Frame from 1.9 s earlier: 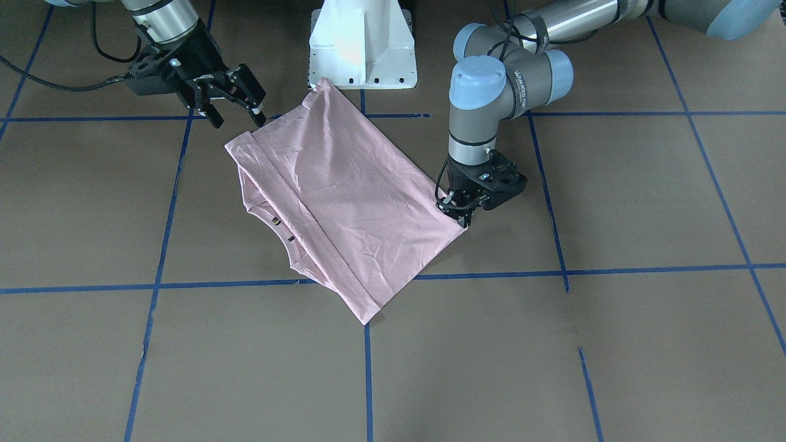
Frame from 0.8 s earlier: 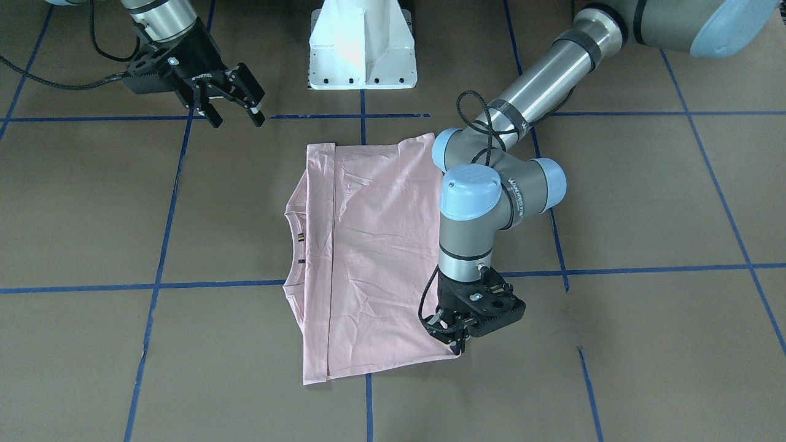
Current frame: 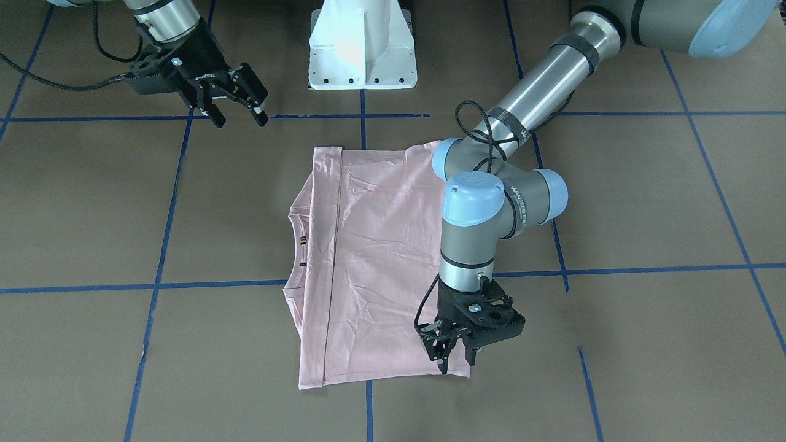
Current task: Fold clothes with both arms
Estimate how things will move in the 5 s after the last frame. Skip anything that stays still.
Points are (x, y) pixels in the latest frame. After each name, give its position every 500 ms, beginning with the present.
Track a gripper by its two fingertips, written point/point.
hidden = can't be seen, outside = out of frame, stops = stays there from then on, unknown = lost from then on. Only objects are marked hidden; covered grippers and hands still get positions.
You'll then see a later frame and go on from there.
robot's left gripper: (467, 363)/(443, 370) (491, 322)/(445, 330) (520, 237)/(483, 250) (468, 172)/(442, 194) (452, 144)/(428, 166) (449, 136)/(425, 158) (447, 137)/(426, 156) (438, 144)/(430, 150) stops
robot's right gripper: (264, 124)/(225, 126) (270, 125)/(230, 128) (250, 140)/(204, 142) (242, 150)/(193, 149) (249, 152)/(200, 151) (253, 151)/(205, 150) (255, 149)/(207, 149) (255, 149)/(206, 149) (254, 149)/(206, 148) (278, 139)/(234, 134) (324, 150)/(287, 137)

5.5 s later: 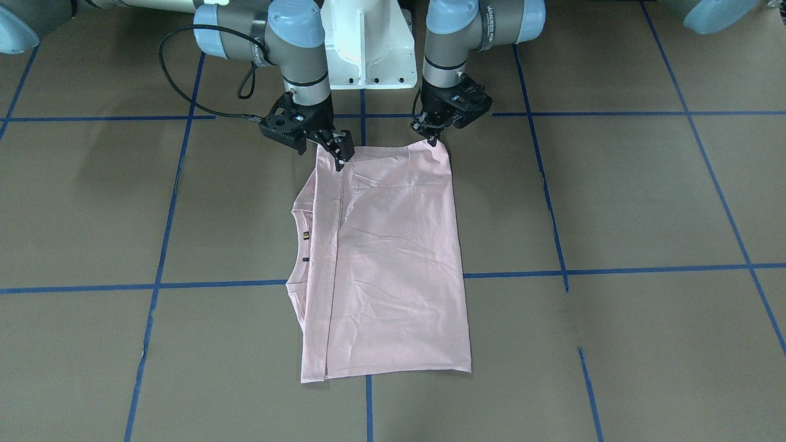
pink shirt: (381, 263) (381, 263) (381, 263) (381, 263) (381, 263) (381, 263) (381, 262) (381, 261) (379, 250) (371, 220) (369, 219)
robot's left gripper: (432, 145)/(432, 145) (432, 144)/(432, 145) (432, 143)/(431, 144) (432, 143)/(431, 143) (432, 142)/(431, 143) (432, 143)/(431, 143) (431, 143)/(431, 143) (430, 141)/(430, 142) (426, 129)/(425, 129) (417, 91)/(416, 92) (420, 95)/(419, 95)
robot's right gripper: (340, 169)/(305, 154) (345, 170)/(312, 155) (340, 173)/(309, 158) (339, 173)/(309, 159) (335, 173)/(314, 163) (328, 169)/(326, 168) (330, 167)/(329, 167) (331, 165)/(330, 164) (328, 152)/(327, 152) (321, 120)/(319, 120) (319, 128)/(317, 128)

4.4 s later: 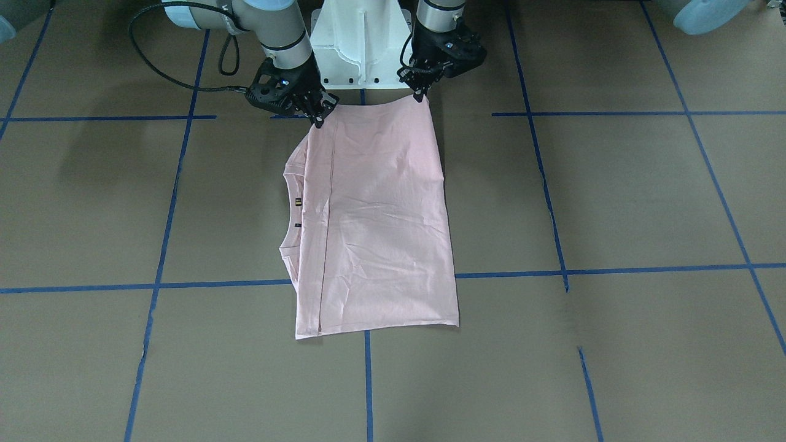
pink shirt: (371, 220) (369, 219) (368, 225) (368, 244) (365, 267) (364, 282) stops
robot's left gripper: (419, 102)/(418, 102) (417, 87)/(416, 87) (432, 127)/(431, 127) (429, 164)/(428, 164) (448, 231)/(447, 231) (494, 295)/(479, 304) (514, 293)/(479, 311) (595, 296)/(554, 309) outside/(761, 294) outside outside
robot's right gripper: (320, 126)/(319, 126) (321, 121)/(320, 121) (310, 166)/(308, 165) (319, 202)/(318, 202) (327, 264)/(325, 263) (327, 318)/(318, 312) (301, 364)/(265, 338) (197, 398)/(144, 376) outside outside outside

